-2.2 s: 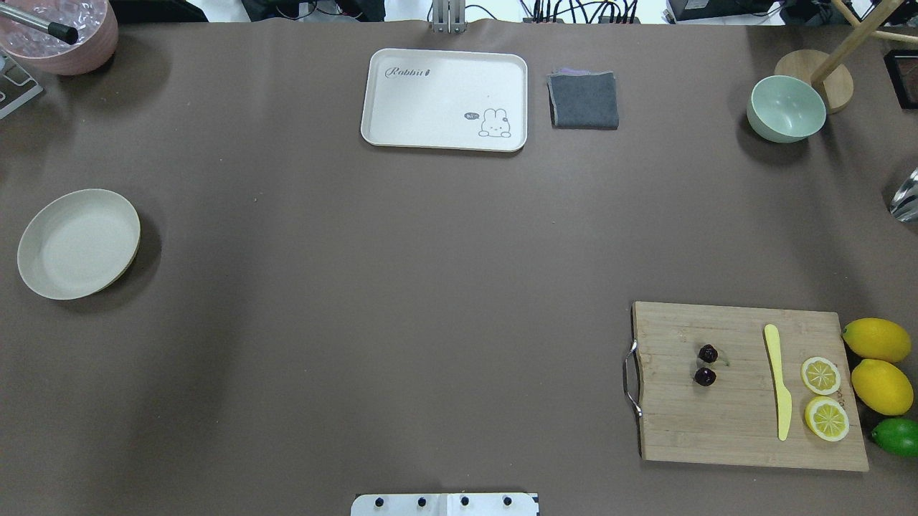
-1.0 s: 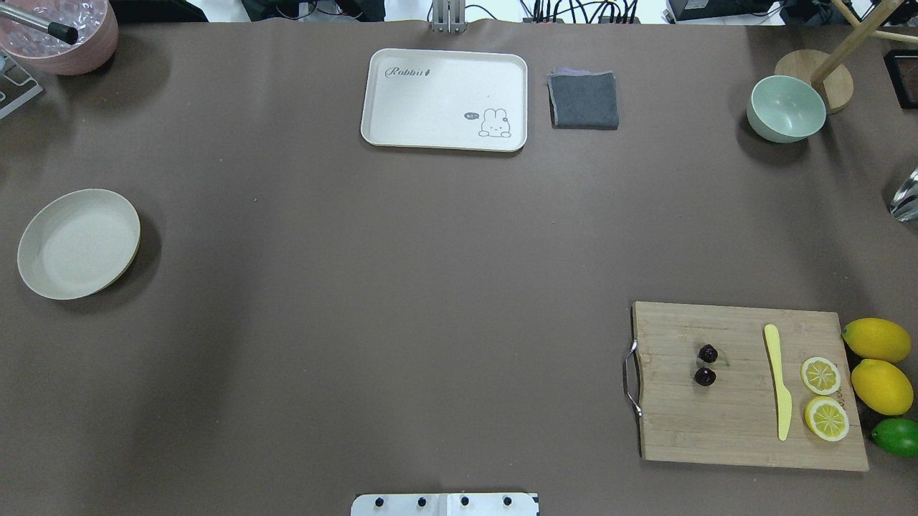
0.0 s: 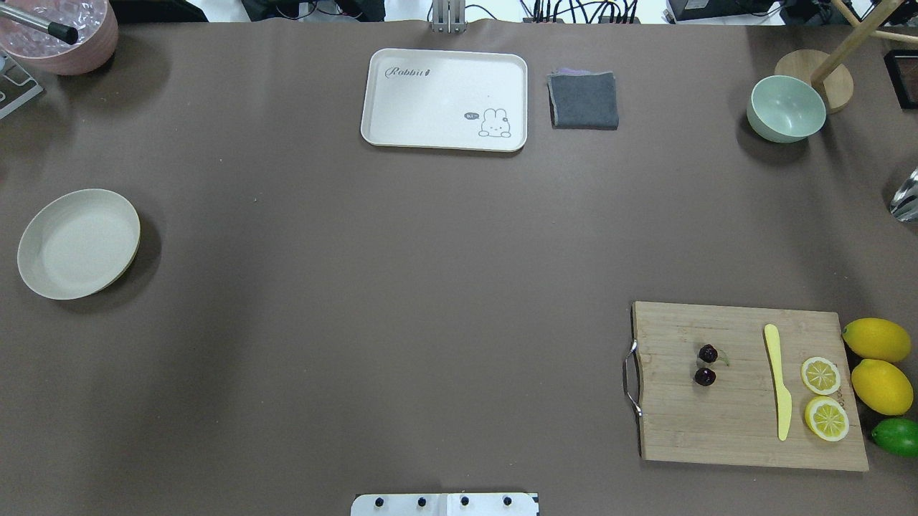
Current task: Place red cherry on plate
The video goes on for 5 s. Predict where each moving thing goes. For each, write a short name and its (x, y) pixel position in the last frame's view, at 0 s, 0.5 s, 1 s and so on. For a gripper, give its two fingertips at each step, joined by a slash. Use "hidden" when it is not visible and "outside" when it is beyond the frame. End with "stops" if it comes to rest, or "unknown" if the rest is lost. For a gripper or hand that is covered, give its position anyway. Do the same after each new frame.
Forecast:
round cream plate: (79, 244) (79, 244) (79, 244) (79, 244) (79, 244) (79, 244) (87, 242) (97, 236) (96, 182) (140, 126) (260, 144)
robot's left gripper: outside outside outside outside/(4, 220) (11, 215)/(53, 224) (26, 223)/(58, 230) (46, 227)/(48, 228) (52, 222)/(54, 223) (37, 172)/(39, 172) (77, 113)/(79, 112) (220, 154)/(222, 153)

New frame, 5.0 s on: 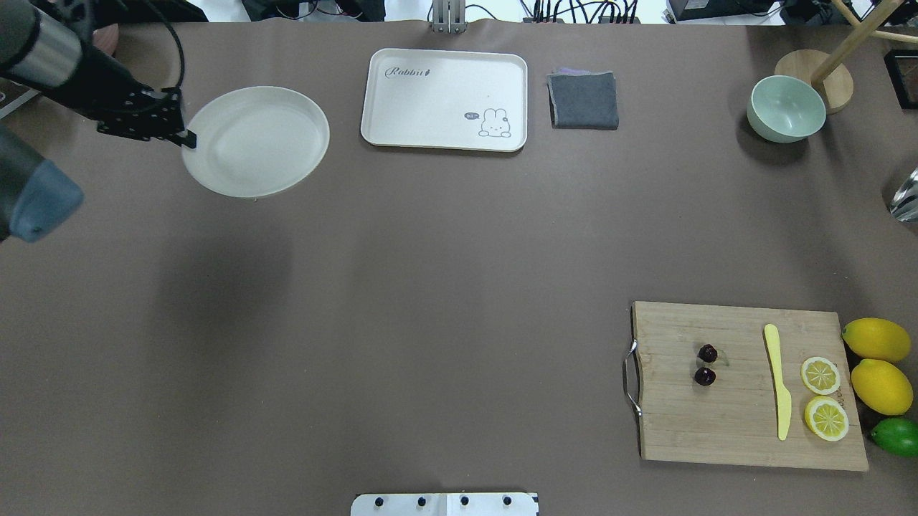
round cream plate: (255, 142) (337, 178) (377, 218) (413, 259) (443, 293) stops
robot's left gripper: (212, 151)/(214, 150) (323, 220)/(325, 219) (370, 282)/(372, 282) (379, 296)/(381, 295) (386, 298)/(389, 297) (366, 286)/(392, 279) (264, 248)/(319, 239) (75, 186)/(134, 191) outside outside outside
robot's right gripper: outside outside outside outside outside outside outside outside outside outside (908, 179)/outside

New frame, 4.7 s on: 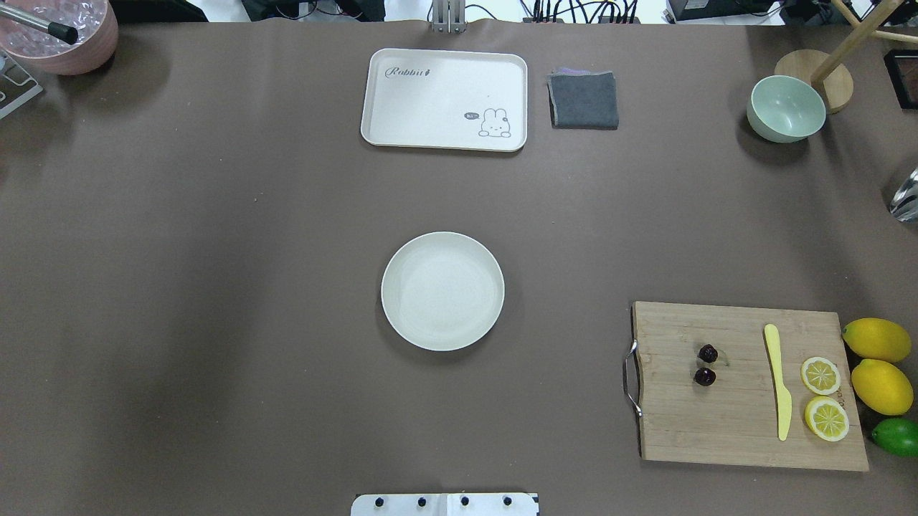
robot's right gripper: outside (857, 196)/outside (739, 261)/(801, 265) (685, 315)/(747, 319) (672, 347)/(733, 350) (671, 375)/(731, 378) (674, 383)/(731, 385) (663, 372)/(705, 374) (672, 369)/(689, 370) (633, 325)/(647, 327) (545, 271)/(560, 274)

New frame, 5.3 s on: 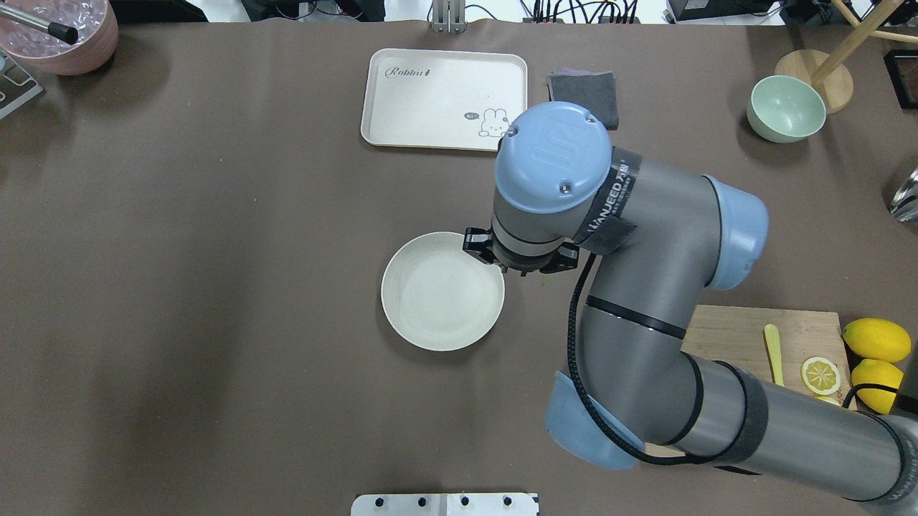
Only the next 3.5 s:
robot's right gripper: (507, 268)/(521, 270) (458, 279)/(471, 281) (450, 301)/(463, 303) (431, 301)/(471, 307) (479, 267)/(535, 271) (597, 191)/(658, 188) (747, 170)/(810, 158) (890, 184)/outside

